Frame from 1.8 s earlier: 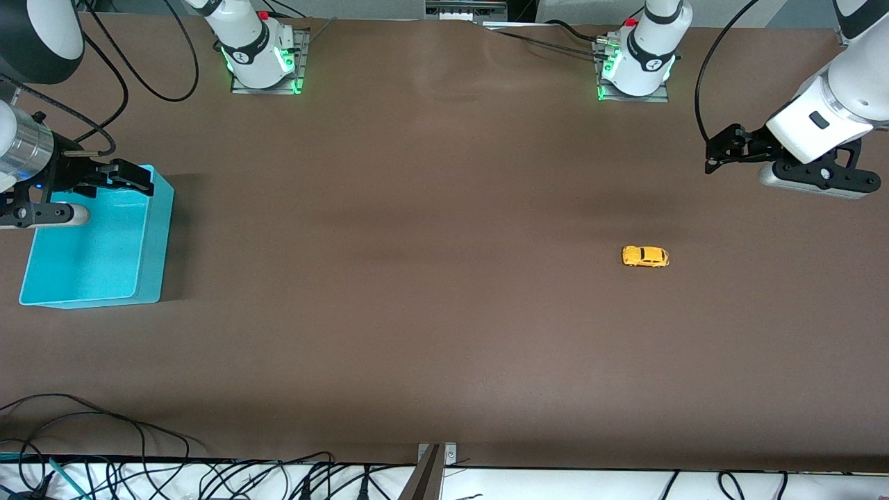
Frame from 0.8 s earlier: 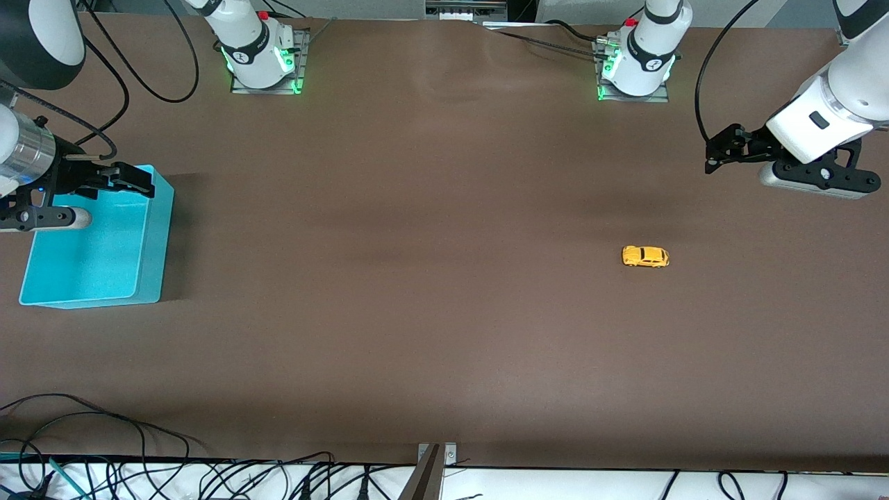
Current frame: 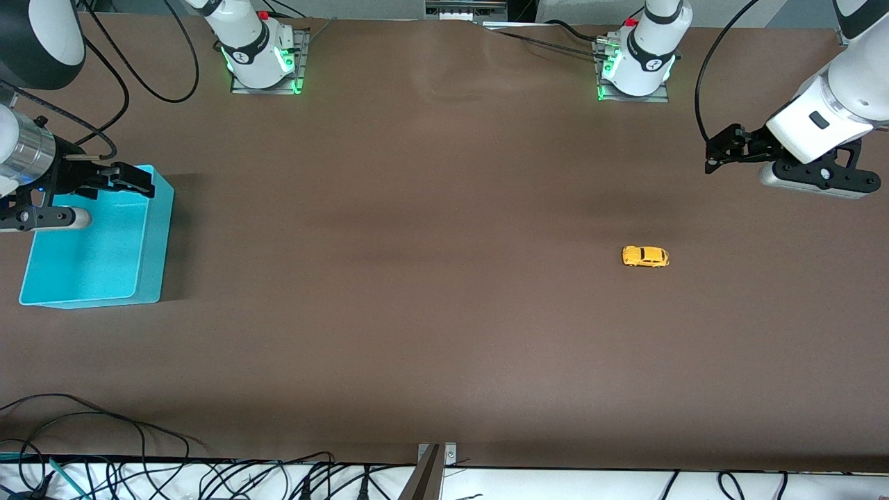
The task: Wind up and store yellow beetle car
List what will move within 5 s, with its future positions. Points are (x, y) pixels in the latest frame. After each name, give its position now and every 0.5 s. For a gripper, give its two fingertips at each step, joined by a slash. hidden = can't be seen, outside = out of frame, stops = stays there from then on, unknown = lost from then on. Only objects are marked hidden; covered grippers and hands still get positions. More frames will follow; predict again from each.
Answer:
robot's left gripper: (709, 168)/(763, 177) (709, 168)/(763, 177) (709, 168)/(763, 177) (709, 168)/(763, 177) (708, 167)/(762, 177) (696, 175)/(744, 197) (692, 206)/(723, 241) (665, 227)/(683, 263) (655, 240)/(663, 275) (648, 241)/(654, 275) (645, 242)/(650, 272)

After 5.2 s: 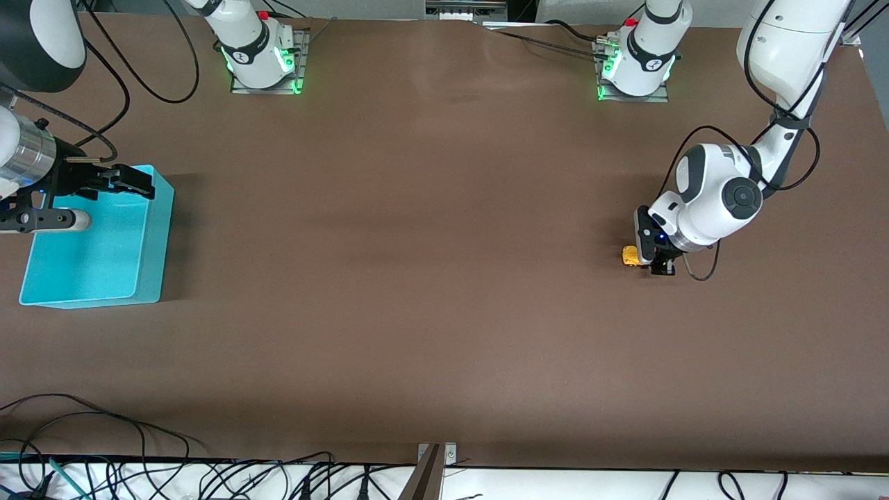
yellow beetle toy car: (645, 256) (646, 257) (656, 257) (685, 257) (721, 257) (733, 257) (732, 254) (680, 253) (539, 258) (380, 264) (222, 270)
robot's left gripper: (645, 246)/(648, 268) (647, 250)/(649, 266) (652, 250)/(654, 266) (685, 251)/(687, 267) (721, 251)/(724, 267) (735, 251)/(737, 267) (732, 239)/(736, 267) (758, 233)/(759, 270) (772, 222)/(779, 261) (754, 205)/(771, 245) (749, 189)/(777, 229)

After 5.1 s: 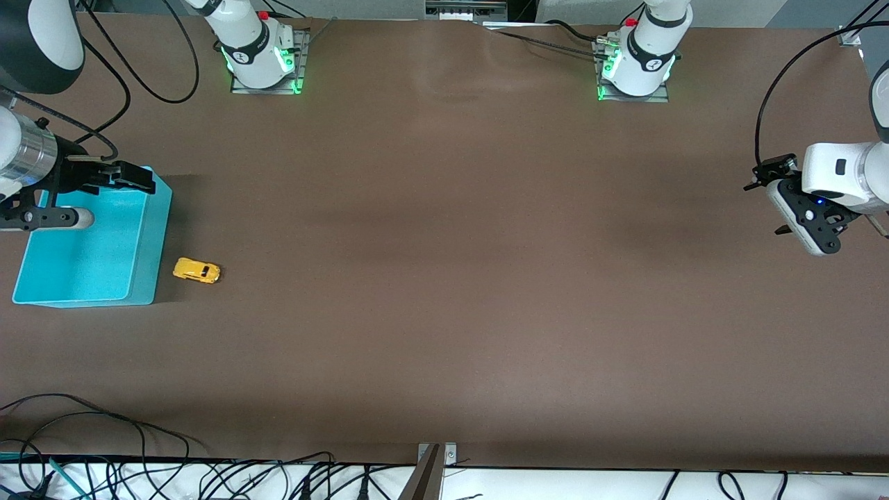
yellow beetle toy car: (197, 271) (197, 271) (197, 271) (197, 271) (197, 271) (197, 271) (192, 269) (169, 259) (146, 250) (110, 244) (88, 240)
robot's left gripper: (749, 188)/(778, 227) (724, 177)/(762, 212) (695, 161)/(741, 188) (712, 175)/(764, 195) (705, 161)/(760, 176) (719, 163)/(773, 176) stops
robot's right gripper: (99, 189)/(150, 188) (112, 202)/(159, 184) (150, 244)/(179, 209) (160, 275)/(176, 238) (178, 288)/(189, 252) (187, 282)/(197, 247) (187, 274)/(194, 252) (191, 270)/(197, 255) (170, 252)/(178, 236) (80, 246)/(90, 230) (78, 241)/(88, 227)

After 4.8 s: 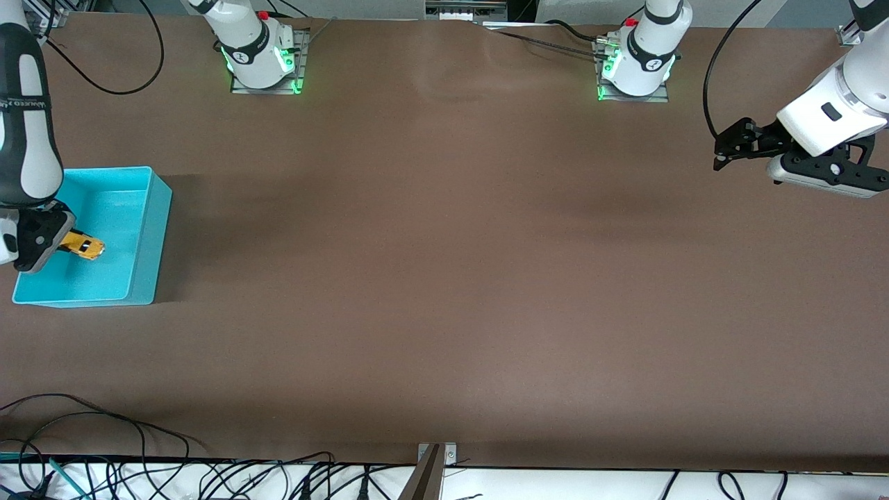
yellow beetle toy car: (81, 244) (97, 234) (108, 228) stops
robot's right gripper: (69, 247)/(79, 232) (88, 233)/(98, 220) (100, 232)/(108, 219) (100, 232)/(109, 219) (89, 246)/(108, 217) (56, 252)/(84, 219) (40, 229)/(85, 202) (52, 222)/(105, 210) (59, 217)/(113, 208) (65, 210)/(119, 206) (72, 184)/(128, 182)

